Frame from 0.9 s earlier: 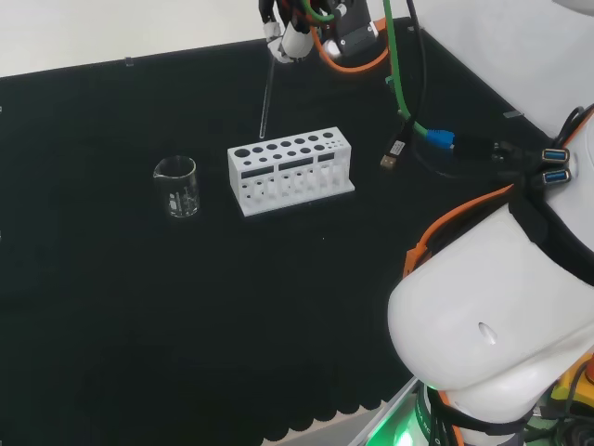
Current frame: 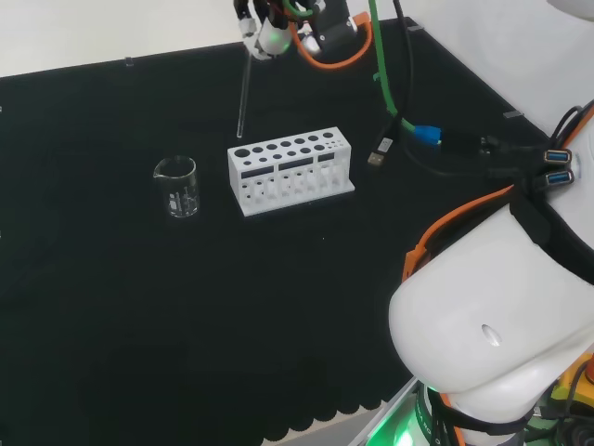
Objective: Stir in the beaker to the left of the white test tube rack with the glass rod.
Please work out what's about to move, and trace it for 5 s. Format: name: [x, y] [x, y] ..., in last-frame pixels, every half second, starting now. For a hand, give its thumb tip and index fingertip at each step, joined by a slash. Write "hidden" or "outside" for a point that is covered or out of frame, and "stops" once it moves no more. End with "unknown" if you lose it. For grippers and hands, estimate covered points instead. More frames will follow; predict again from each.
glass rod: [246, 85] [214, 90] [195, 98] [190, 105] [189, 110] [189, 120] [191, 139] [183, 140] [175, 140] [191, 136] [193, 147]
robot hand: [251, 47]/[249, 33] [218, 51]/[216, 36] [197, 57]/[194, 45] [191, 64]/[189, 52] [191, 68]/[189, 58] [193, 77]/[190, 67] [191, 98]/[188, 88] [183, 98]/[181, 88] [175, 98]/[173, 88] [193, 94]/[191, 85] [196, 107]/[193, 98]

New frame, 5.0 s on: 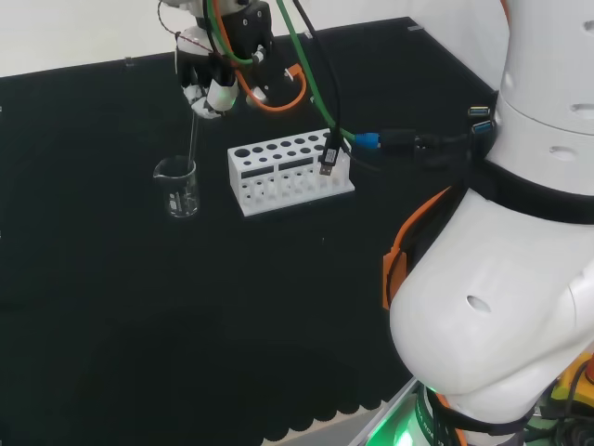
glass rod: [193, 147] [180, 150] [179, 145] [187, 142] [177, 148] [167, 151] [173, 147] [179, 145] [168, 152] [164, 150] [173, 142]
robot hand: [196, 107]/[193, 98] [180, 108]/[178, 100] [178, 103]/[174, 95] [186, 101]/[182, 93] [174, 107]/[169, 99] [163, 110]/[158, 102] [169, 105]/[165, 97] [176, 104]/[171, 95] [166, 110]/[161, 102] [160, 108]/[155, 99] [169, 100]/[164, 91]

